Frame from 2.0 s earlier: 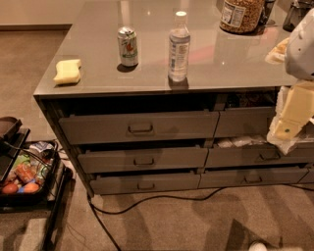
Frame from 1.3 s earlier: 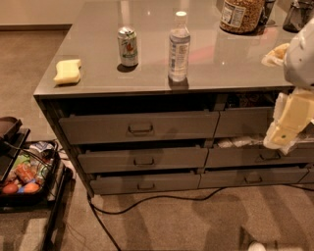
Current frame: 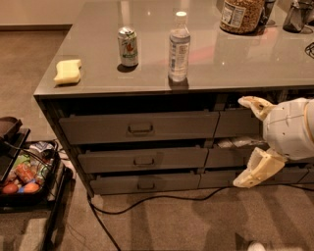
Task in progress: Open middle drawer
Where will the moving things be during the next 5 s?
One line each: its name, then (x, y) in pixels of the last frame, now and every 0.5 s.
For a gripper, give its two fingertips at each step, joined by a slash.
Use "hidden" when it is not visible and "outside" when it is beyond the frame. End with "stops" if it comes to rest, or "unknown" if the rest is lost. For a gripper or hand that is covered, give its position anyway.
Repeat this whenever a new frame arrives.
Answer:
robot gripper: (239, 101)/(235, 184) (224, 108)/(223, 183) (217, 120)/(215, 186) (213, 128)/(211, 188) (205, 135)/(206, 192) (197, 143)/(202, 196) (192, 148)/(200, 199) (187, 150)/(192, 200) (180, 150)/(183, 197) (179, 151)/(183, 198) (178, 148)/(181, 193)

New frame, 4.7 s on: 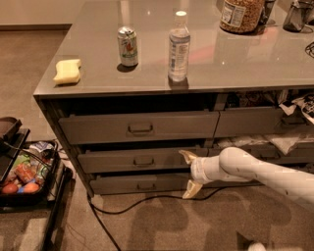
robot gripper: (179, 151)/(184, 198) (177, 146)/(180, 191) (176, 145)/(179, 189) (176, 146)/(180, 189) (177, 144)/(181, 186) (178, 141)/(181, 182) (178, 140)/(179, 178) (178, 140)/(178, 175) (176, 141)/(176, 171) (173, 145)/(174, 165) (173, 147)/(173, 163)

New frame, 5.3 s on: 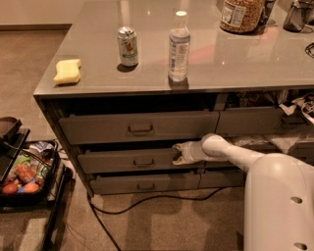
gray drawer with metal handle: (143, 159) (143, 159) (143, 159) (143, 159) (143, 160) (143, 160) (143, 160) (142, 162) (142, 164) (142, 166) (142, 168)
robot gripper: (173, 147)/(173, 163) (173, 147)/(173, 163) (173, 147)/(173, 163) (173, 147)/(173, 162) (173, 147)/(173, 162) (173, 147)/(173, 162) (173, 147)/(173, 163) (173, 150)/(173, 166) (174, 154)/(174, 170) (173, 157)/(173, 172) (173, 160)/(172, 176)

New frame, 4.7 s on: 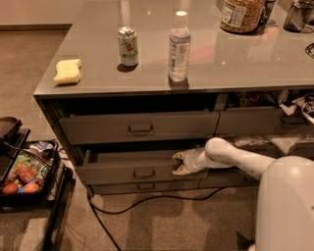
gray drawer with metal handle: (142, 166) (142, 168) (142, 170) (142, 172) stops
robot gripper: (172, 157)/(173, 173) (173, 161)/(172, 178) (174, 165)/(172, 184) (175, 173)/(171, 198) (175, 192)/(170, 228) (177, 179)/(172, 232) (172, 164)/(168, 214) (178, 146)/(174, 195) (180, 142)/(176, 186) (177, 147)/(174, 177) (175, 159)/(175, 165)

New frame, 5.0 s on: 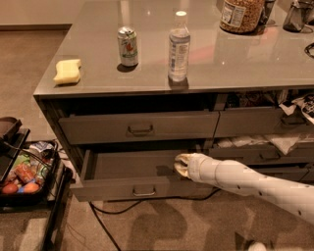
gray drawer with metal handle: (143, 174) (143, 174) (143, 174) (143, 174) (143, 174) (143, 174) (143, 174) (143, 175) (143, 180) (143, 186) (143, 188)
orange laptop: hidden hidden hidden hidden hidden hidden hidden hidden (287, 46) (281, 46) (279, 47)
robot gripper: (175, 159)/(175, 165) (171, 162)/(170, 165) (168, 163)/(168, 166) (166, 165)/(166, 168) (164, 166)/(164, 169) (166, 162)/(166, 165) (170, 163)/(170, 166) (174, 170)/(174, 173) (175, 180)/(175, 183) (173, 192)/(174, 195) (174, 200)/(175, 203)

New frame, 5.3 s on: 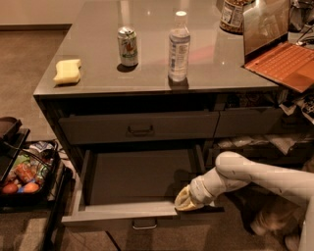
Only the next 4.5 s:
robot gripper: (175, 204)/(176, 208) (172, 205)/(173, 209) (170, 205)/(172, 209) (170, 205)/(172, 209) (171, 207)/(173, 210) (173, 198)/(175, 201) (175, 189)/(177, 193) (177, 186)/(178, 189) (179, 185)/(181, 188) (179, 190)/(181, 193)

